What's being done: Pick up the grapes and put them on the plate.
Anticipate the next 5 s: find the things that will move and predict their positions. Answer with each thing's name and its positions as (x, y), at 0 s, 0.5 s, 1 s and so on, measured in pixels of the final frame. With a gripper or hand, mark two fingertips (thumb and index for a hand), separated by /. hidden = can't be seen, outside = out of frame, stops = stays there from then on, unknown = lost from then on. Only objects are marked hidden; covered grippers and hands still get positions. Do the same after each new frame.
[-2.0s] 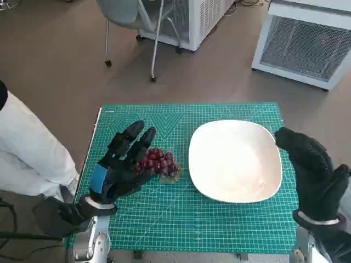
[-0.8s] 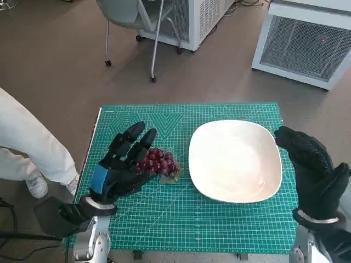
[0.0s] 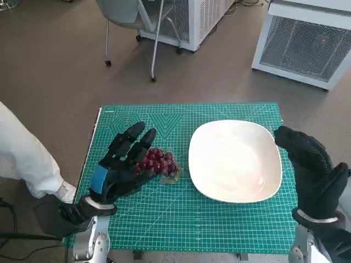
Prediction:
bunch of red grapes: (154, 165) (154, 165) (154, 165) (154, 165) (154, 165) (154, 165) hidden hidden (149, 161) (147, 162) (146, 161)
left gripper: (154, 173)/(154, 130) (155, 173)/(150, 130) (156, 178)/(158, 130) (156, 179)/(169, 135) (156, 177)/(175, 136) (155, 175)/(176, 138) (154, 173)/(171, 143) (153, 171)/(167, 147) (153, 169)/(166, 148) (153, 169)/(166, 151) (154, 168)/(166, 151)

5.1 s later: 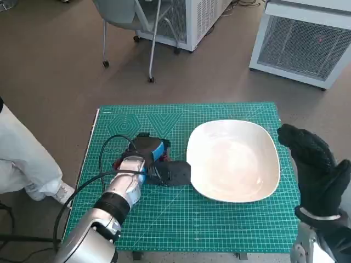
bunch of red grapes: (146, 161) (148, 153) (149, 145) (151, 136) (151, 132) (177, 135) (226, 137) (245, 143) (243, 146) (240, 151) hidden
left gripper: (154, 168)/(166, 151) (156, 161)/(168, 142) (158, 153)/(169, 133) (161, 146)/(173, 124) (161, 142)/(174, 117) (186, 146)/(200, 121) (233, 150)/(252, 123) (250, 155)/(270, 131) (247, 159)/(268, 138) (243, 164)/(275, 137) (241, 162)/(279, 119)
right black-gloved robot hand: (346, 162)/(284, 127) (346, 160)/(284, 125) (346, 158)/(284, 123) (345, 157)/(283, 123) (344, 158)/(282, 124) (346, 160)/(284, 124) (349, 164)/(287, 127) (350, 169)/(290, 131) (350, 169)/(294, 132) stops

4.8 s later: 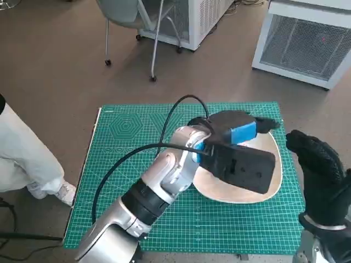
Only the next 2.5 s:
left gripper: (241, 165)/(279, 125) (240, 157)/(281, 111) (213, 141)/(230, 88) (180, 132)/(179, 86) (161, 139)/(164, 101) (151, 149)/(159, 110)
right black-gloved robot hand: (350, 170)/(293, 133) (350, 169)/(292, 132) (350, 169)/(290, 132) (347, 167)/(285, 130) (343, 165)/(281, 128) (344, 164)/(281, 128)

